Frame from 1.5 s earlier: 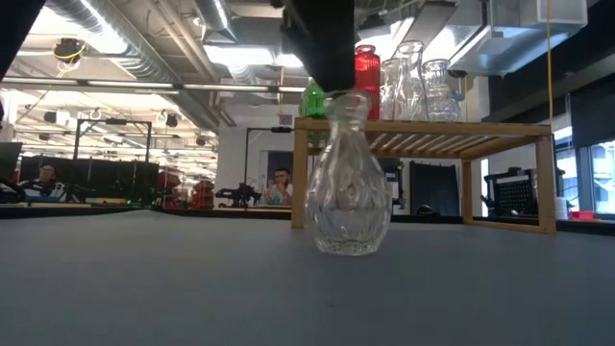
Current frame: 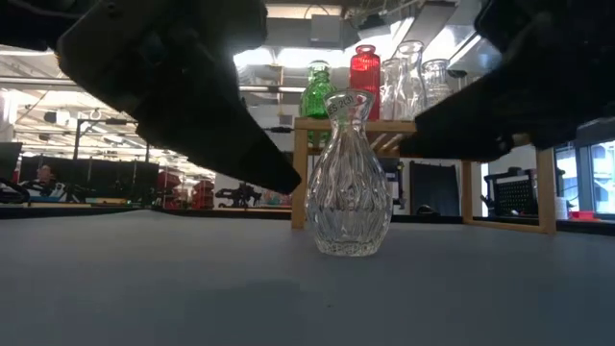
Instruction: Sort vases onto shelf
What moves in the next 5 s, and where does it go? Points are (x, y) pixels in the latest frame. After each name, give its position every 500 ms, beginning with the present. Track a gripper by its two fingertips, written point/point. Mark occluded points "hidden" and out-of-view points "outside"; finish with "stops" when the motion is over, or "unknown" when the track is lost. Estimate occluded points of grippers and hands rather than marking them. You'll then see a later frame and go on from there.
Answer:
clear textured teardrop glass vase: (348, 175) (357, 156) (366, 138) (382, 115) (423, 74) (463, 33) (493, 7) (481, 39) (469, 72) (462, 81) (457, 83)
robot's right gripper: (417, 119)/(403, 145) (331, 102)/(334, 127) (332, 127)/(332, 131) (366, 59)/(364, 66) outside outside outside (474, 10)/(475, 16) (455, 54)/(458, 58) (450, 67)/(454, 70) (445, 72)/(450, 74)

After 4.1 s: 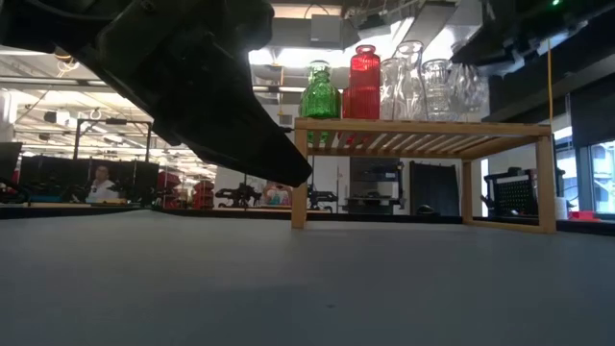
clear textured teardrop glass vase: (466, 79) (461, 81) (456, 84) (452, 86) (448, 88) stops
robot's right gripper: (454, 60)/(457, 63) (449, 67)/(454, 70) (445, 72)/(450, 74) (439, 74)/(443, 76) (432, 77)/(437, 79) (429, 76)/(439, 79) (431, 69)/(441, 72) (435, 73)/(444, 75) (437, 67)/(450, 71) (440, 45)/(454, 53) (452, 8)/(451, 25)

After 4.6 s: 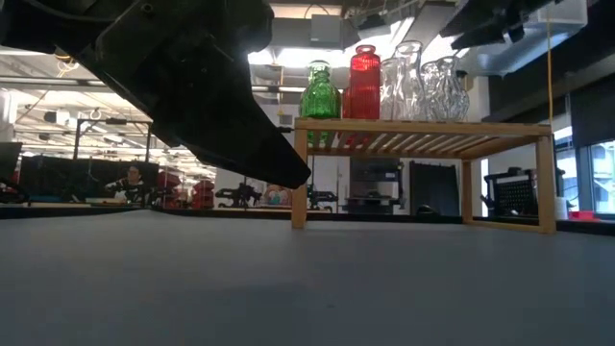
robot's left gripper: (302, 184)/(307, 179) (303, 148)/(305, 143) (273, 57)/(272, 56) (259, 50)/(259, 50) (267, 51)/(267, 51) (204, 59)/(204, 59) (177, 70)/(177, 70) (161, 79)/(161, 79) stops
robot's right gripper: (441, 39)/(452, 49) outside/(457, 13) outside/(504, 4) (530, 22)/(530, 23) (511, 48)/(511, 48) (517, 46)/(517, 46) (511, 66)/(510, 66) (511, 69)/(511, 69) (509, 77)/(509, 77) stops

